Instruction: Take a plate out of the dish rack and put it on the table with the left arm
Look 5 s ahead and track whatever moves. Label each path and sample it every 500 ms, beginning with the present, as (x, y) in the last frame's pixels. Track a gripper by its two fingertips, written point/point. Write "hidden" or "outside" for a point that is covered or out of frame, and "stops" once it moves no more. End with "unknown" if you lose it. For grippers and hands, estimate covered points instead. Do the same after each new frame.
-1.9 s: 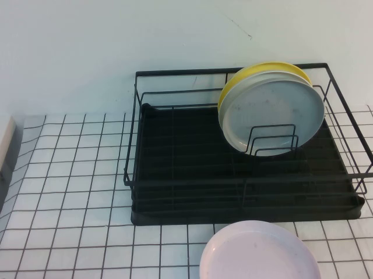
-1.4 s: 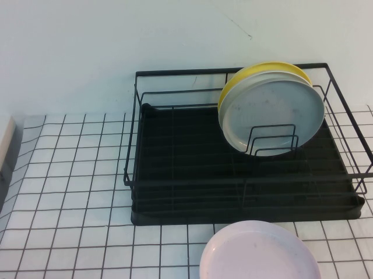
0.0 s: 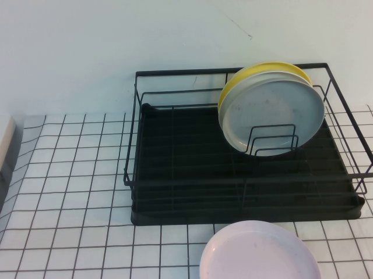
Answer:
grey-blue plate: (273, 119) (273, 119) (273, 119) (273, 119) (273, 119) (273, 119) (273, 119) (274, 119) (272, 81) (280, 47) (278, 94)
robot's left gripper: outside outside (7, 132)/(7, 132) (146, 53)/(146, 53) (246, 75)/(247, 75) (248, 84)/(258, 101) (245, 85)/(251, 98) (247, 88)/(248, 90) (245, 43)/(246, 44) outside (230, 51)/(231, 51)

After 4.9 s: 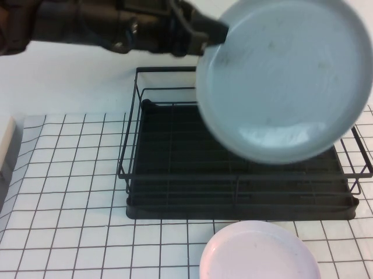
grey-blue plate: (284, 79) (251, 152) (262, 188) (272, 224) (279, 254) (275, 257) (270, 261) (266, 268) (265, 271) stops
robot's left gripper: (234, 26)/(234, 26) (205, 91)/(205, 91) (193, 172)/(193, 172) (251, 214)/(251, 214) (241, 218)/(241, 218) (237, 213)/(237, 213) (235, 221)/(235, 221) (228, 217)/(240, 226) (232, 171)/(233, 173) (237, 139)/(237, 139) (258, 156)/(258, 156)

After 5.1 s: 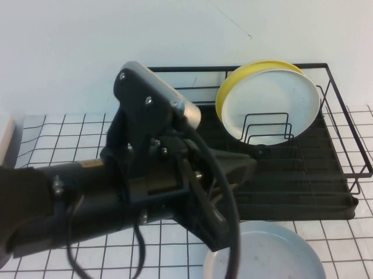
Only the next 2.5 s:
robot's left gripper: (254, 154)/(254, 154) (67, 164)/(67, 164) outside (4, 261)/(4, 261) outside outside

